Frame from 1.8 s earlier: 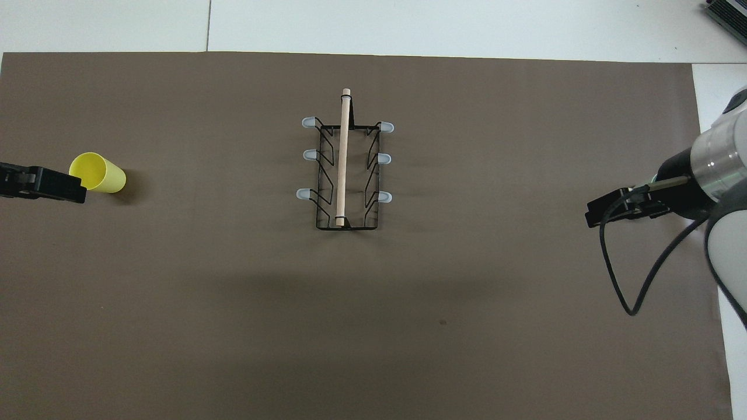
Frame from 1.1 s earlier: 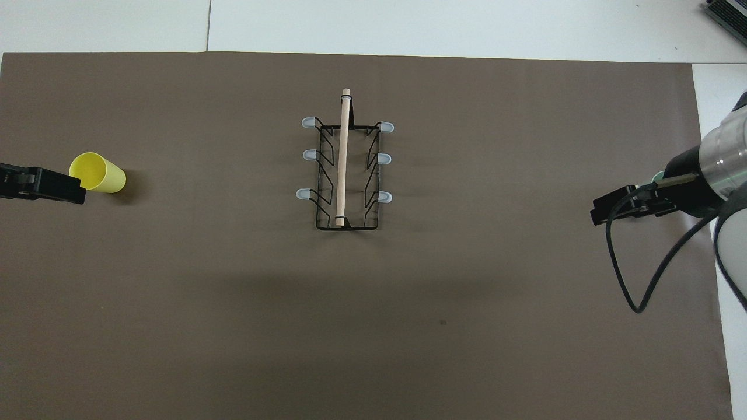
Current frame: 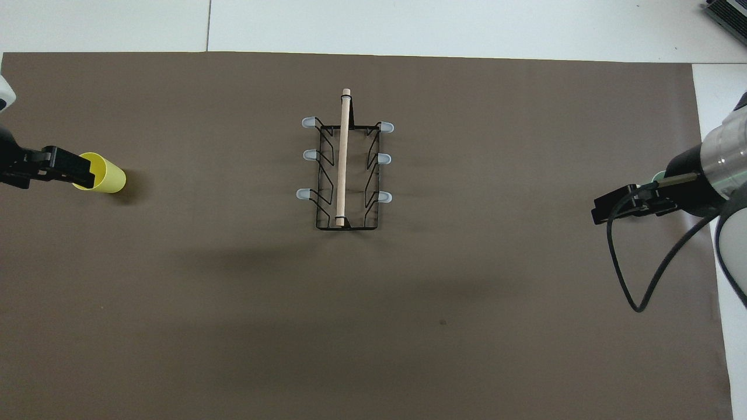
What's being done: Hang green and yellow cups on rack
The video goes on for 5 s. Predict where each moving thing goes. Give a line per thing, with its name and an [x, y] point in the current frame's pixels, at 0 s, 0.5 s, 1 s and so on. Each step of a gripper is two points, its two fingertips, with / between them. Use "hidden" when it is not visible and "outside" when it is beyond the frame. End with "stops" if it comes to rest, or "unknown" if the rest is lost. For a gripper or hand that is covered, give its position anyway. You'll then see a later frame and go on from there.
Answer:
yellow cup: [98, 174] [98, 174] [98, 174] [98, 174] [98, 174] [98, 174] [101, 174] [107, 168] [95, 142] [87, 124] [102, 124]
robot's left gripper: [85, 169]/[27, 174] [73, 141]/[28, 166] [79, 129]/[46, 161] [61, 133]/[42, 171] [75, 143]/[69, 182] [87, 159]/[93, 198] [106, 165]/[114, 198] [118, 162]/[125, 189] [101, 126]/[110, 155] [100, 101]/[105, 136] [102, 94]/[102, 133]
robot's right gripper: [657, 209]/[600, 216] [659, 209]/[601, 216] [660, 207]/[603, 217] [671, 201]/[613, 217] [678, 198]/[621, 217] [681, 197]/[623, 216] [645, 199]/[597, 231] [626, 166]/[611, 213] [636, 149]/[644, 195] [608, 164]/[626, 202] [626, 163]/[641, 201]

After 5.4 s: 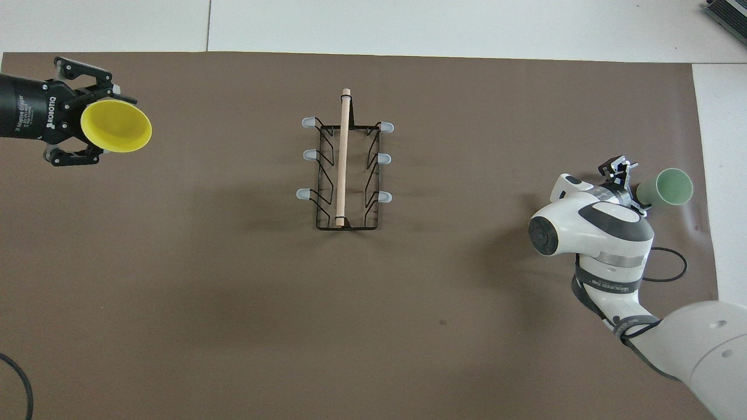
yellow cup: [116, 125] [158, 124] [206, 125] [234, 136] [257, 147] [267, 150] [276, 152] [286, 155] [297, 163] [302, 168] [303, 173]
pale green cup: [665, 189] [665, 189] [665, 189] [666, 188] [668, 188] [670, 187] [672, 186] [675, 186] [651, 193] [639, 197] [631, 190]
robot's left gripper: [139, 104]/[131, 141] [169, 96]/[152, 128] [213, 94]/[195, 122] [257, 110]/[234, 131] [273, 120]/[252, 136] [294, 123]/[274, 134] [294, 127]/[269, 136] [297, 134]/[271, 141] [312, 143]/[285, 149] [313, 149]/[287, 157] [312, 149]/[287, 158]
robot's right gripper: [633, 166]/[646, 204] [632, 169]/[645, 206] [639, 171]/[654, 208] [646, 171]/[661, 208] [655, 172]/[670, 208] [660, 174]/[673, 203] [660, 175]/[669, 201] [659, 169]/[661, 197] [644, 180]/[640, 210] [632, 186]/[623, 218] [609, 183]/[597, 213]

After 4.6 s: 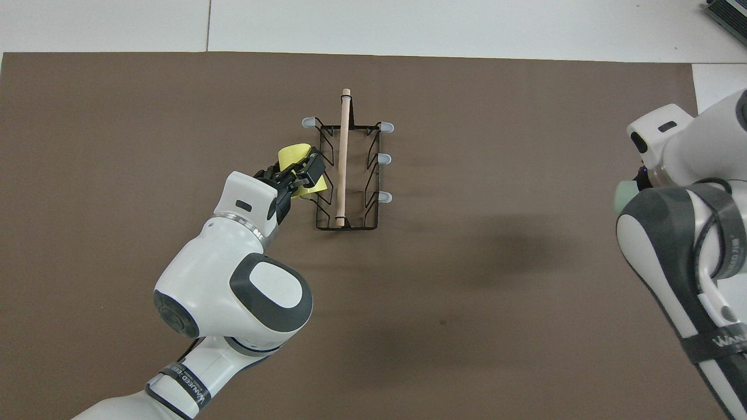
yellow cup: [302, 169] [304, 174] [304, 178] [303, 178] [297, 176] [293, 174] [282, 176] [277, 179] [290, 182] [299, 187] [306, 195]
pale green cup: [637, 197] [629, 188] [626, 179] [641, 170] [551, 158] [488, 168] [439, 183] [400, 194] [390, 198] [384, 200] [383, 202]
robot's left gripper: [312, 149]/[287, 158] [312, 149]/[287, 158] [314, 155]/[289, 162] [313, 155]/[289, 162] [307, 153]/[285, 161] [303, 152]/[280, 159] [294, 158]/[269, 161] [293, 156]/[266, 160] [303, 151]/[277, 155] [311, 166]/[284, 169] [317, 173]/[286, 177]
robot's right gripper: [626, 185]/[616, 217] [606, 180]/[595, 210] [609, 164]/[601, 195] [609, 140]/[603, 175] [544, 125]/[532, 162] [457, 145]/[440, 178] [424, 158]/[407, 188] [395, 173]/[379, 201] [383, 178]/[366, 205] stops

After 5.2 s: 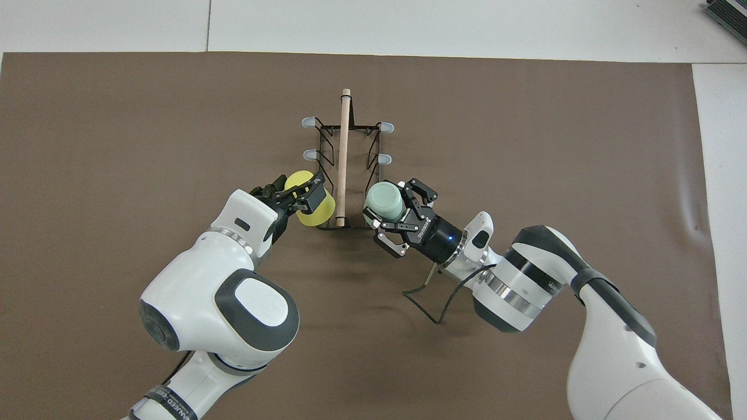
robot's left gripper: [320, 175]/[281, 179] [322, 169]/[284, 173] [287, 136]/[254, 139] [223, 144]/[188, 136] [162, 157]/[115, 141] [101, 167]/[44, 150] [86, 185]/[24, 174] [83, 199]/[20, 191] [95, 201]/[32, 196] [88, 200]/[22, 195] [81, 197]/[15, 193]
robot's right gripper: [381, 183]/[365, 208] [389, 181]/[366, 217] [394, 184]/[369, 217] [398, 193]/[374, 224] [408, 197]/[385, 229] [438, 196]/[419, 229] [489, 178]/[475, 216] [525, 168]/[515, 209] [546, 168]/[541, 211] [600, 179]/[589, 224] [640, 198]/[612, 232]

